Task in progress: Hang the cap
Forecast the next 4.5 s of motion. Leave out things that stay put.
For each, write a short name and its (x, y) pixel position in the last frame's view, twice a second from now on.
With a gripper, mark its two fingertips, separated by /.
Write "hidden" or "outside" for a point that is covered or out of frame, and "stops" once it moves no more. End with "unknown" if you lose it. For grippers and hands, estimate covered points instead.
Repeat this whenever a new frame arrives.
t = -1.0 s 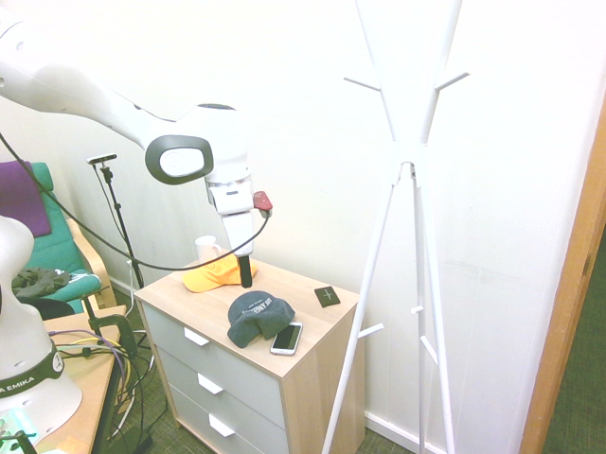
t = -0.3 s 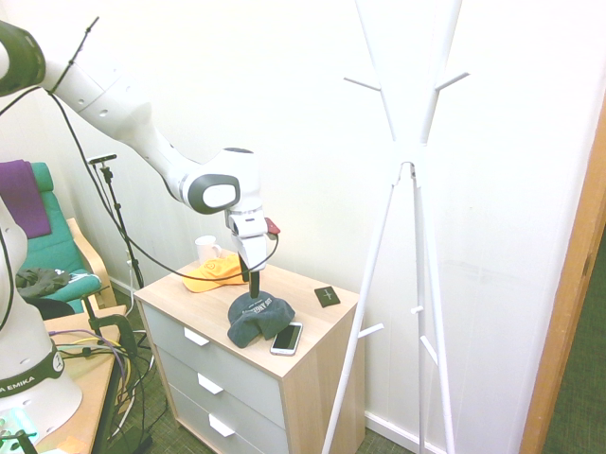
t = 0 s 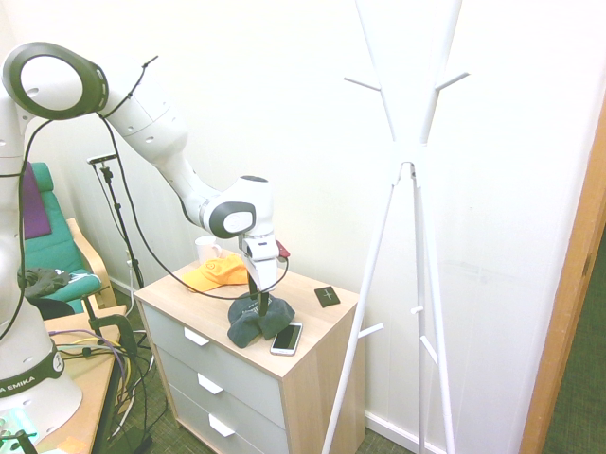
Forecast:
dark blue baseball cap: (260, 318) (260, 318) (260, 318) (264, 311) (283, 267) (307, 179) (339, 106) (356, 75) (348, 109) (337, 140)
gripper: (263, 313)/(254, 299) (266, 323)/(256, 309) (265, 321)/(259, 312) (262, 313)/(260, 309) (273, 244)/(273, 244) (293, 143)/(293, 143) (329, 50)/(329, 50) (335, 6)/(335, 7) (321, 70)/(321, 71) (310, 88)/(310, 94)

